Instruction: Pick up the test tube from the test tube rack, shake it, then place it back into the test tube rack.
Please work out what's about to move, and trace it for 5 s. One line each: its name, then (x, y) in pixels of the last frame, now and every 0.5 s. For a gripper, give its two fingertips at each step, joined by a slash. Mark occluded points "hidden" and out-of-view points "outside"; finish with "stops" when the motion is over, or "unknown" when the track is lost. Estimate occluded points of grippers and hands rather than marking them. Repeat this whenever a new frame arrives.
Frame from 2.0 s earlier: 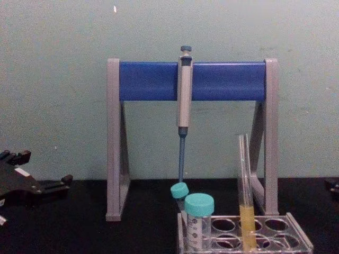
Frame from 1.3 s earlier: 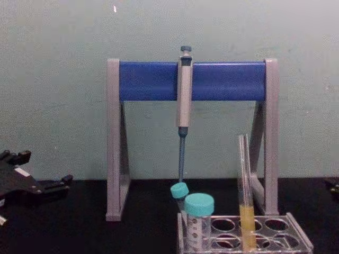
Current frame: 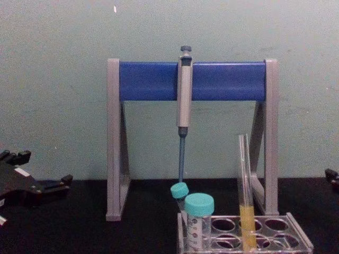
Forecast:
glass test tube with yellow liquid: (246, 196) (246, 196) (246, 196) (246, 196) (246, 196) (246, 196) (246, 196) (248, 196) (252, 195) (252, 191) (256, 174)
robot's right gripper: (329, 172)/outside (306, 156)/outside (270, 162)/(301, 138) (239, 157)/(271, 143) (228, 166)/(259, 155) (225, 173)/(257, 161) (226, 172)/(256, 161) (232, 169)/(249, 162) (238, 167)/(246, 164) (238, 167)/(246, 164) (243, 144)/(251, 142)

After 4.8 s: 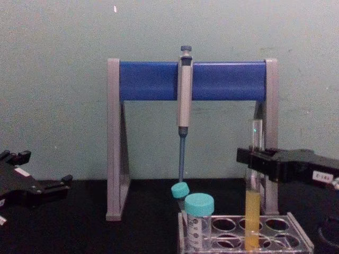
glass test tube with yellow liquid: (253, 184) (261, 160) (269, 135) (263, 126) (270, 139) (294, 138) (291, 123) (276, 119) (293, 134) (323, 120) (286, 112)
robot's right gripper: (241, 153)/(249, 151) (250, 117)/(258, 115) (264, 94)/(273, 91) (255, 94)/(264, 91) (249, 105)/(255, 102) (282, 117)/(290, 110) (284, 89)/(294, 84) (259, 84)/(267, 81) (279, 95)/(284, 93) (308, 88)/(316, 84) (276, 80)/(285, 78)

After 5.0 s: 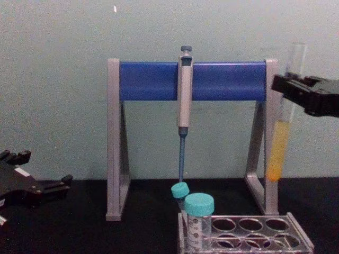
glass test tube with yellow liquid: (286, 112) (263, 131) (264, 125) (265, 120) (266, 118) (289, 131) (300, 124) (289, 125) (274, 134) (261, 148) (254, 161)
robot's right gripper: (276, 80)/(285, 78) (252, 93)/(257, 91) (299, 105)/(305, 101) (293, 80)/(301, 78) (250, 82)/(256, 81) (273, 93)/(278, 91) (295, 87)/(302, 85) (274, 94)/(281, 91) (263, 98)/(270, 95) (249, 116)/(257, 112) (243, 131)/(250, 127)

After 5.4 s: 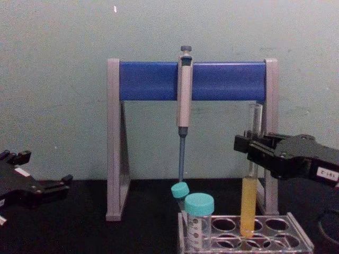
glass test tube with yellow liquid: (251, 170) (250, 180) (249, 186) (249, 191) (248, 193) (248, 195) (247, 196) (245, 196) (243, 197) stops
robot's right gripper: (239, 140)/(246, 136) (237, 150)/(244, 145) (236, 157)/(243, 152) (236, 162)/(243, 157) (235, 165)/(242, 161) (234, 167)/(241, 163) (232, 170)/(239, 165) (231, 171)/(238, 166) (232, 170)/(238, 166) (226, 174)/(241, 163) (220, 178)/(248, 159)

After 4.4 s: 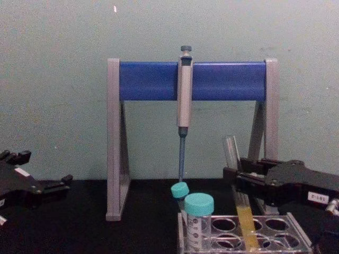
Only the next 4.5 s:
robot's right gripper: (227, 173)/(240, 164) (221, 177)/(246, 160) (220, 171)/(248, 151) (262, 103)/(300, 92) (290, 159)/(330, 148) (291, 172)/(330, 162) stops

